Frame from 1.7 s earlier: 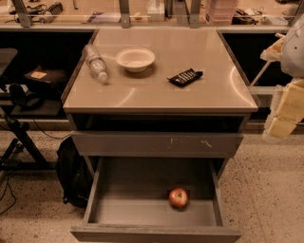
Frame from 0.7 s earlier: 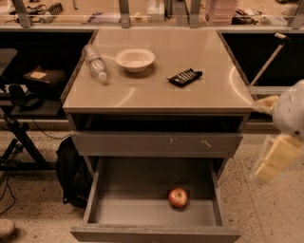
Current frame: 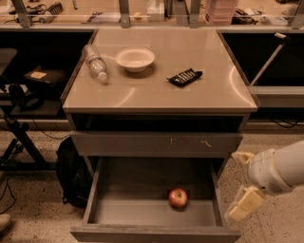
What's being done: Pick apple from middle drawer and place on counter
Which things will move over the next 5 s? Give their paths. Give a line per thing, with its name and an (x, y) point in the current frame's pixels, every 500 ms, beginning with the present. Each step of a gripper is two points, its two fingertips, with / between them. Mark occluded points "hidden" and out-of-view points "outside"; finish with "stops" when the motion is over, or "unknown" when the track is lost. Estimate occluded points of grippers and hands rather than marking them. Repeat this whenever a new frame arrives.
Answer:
robot gripper: (233, 155)/(229, 220) (237, 163)/(233, 231) (242, 171)/(237, 241) (245, 178)/(241, 241) (241, 174)/(240, 241) (225, 179)/(228, 240) (214, 181)/(219, 238) (205, 179)/(212, 234) (199, 175)/(207, 229) (194, 172)/(202, 225) (194, 168)/(199, 217)

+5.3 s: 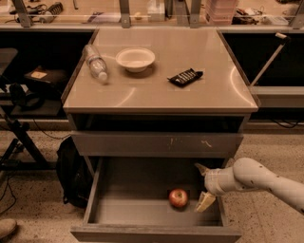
robot gripper: (195, 164)/(197, 211) (189, 177)/(191, 224) (184, 183)/(187, 228) (181, 182)/(184, 229) (177, 175)/(179, 222) (177, 170)/(178, 217) (183, 167)/(184, 215) (184, 173)/(187, 220) (185, 178)/(189, 224) (184, 181)/(187, 222) (182, 189)/(182, 213)

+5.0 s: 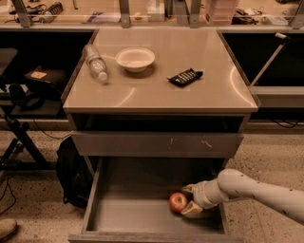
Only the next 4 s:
red apple: (178, 202) (179, 201) (180, 200) (185, 198) (197, 192) (195, 188) (188, 173) (169, 211) (152, 206)
robot gripper: (182, 189)/(182, 213) (183, 189)/(183, 212) (184, 189)/(185, 210) (189, 187)/(190, 208) (202, 181)/(203, 204) (204, 181)/(204, 199) (205, 178)/(204, 182) (200, 156)/(200, 161) (196, 138)/(196, 143)

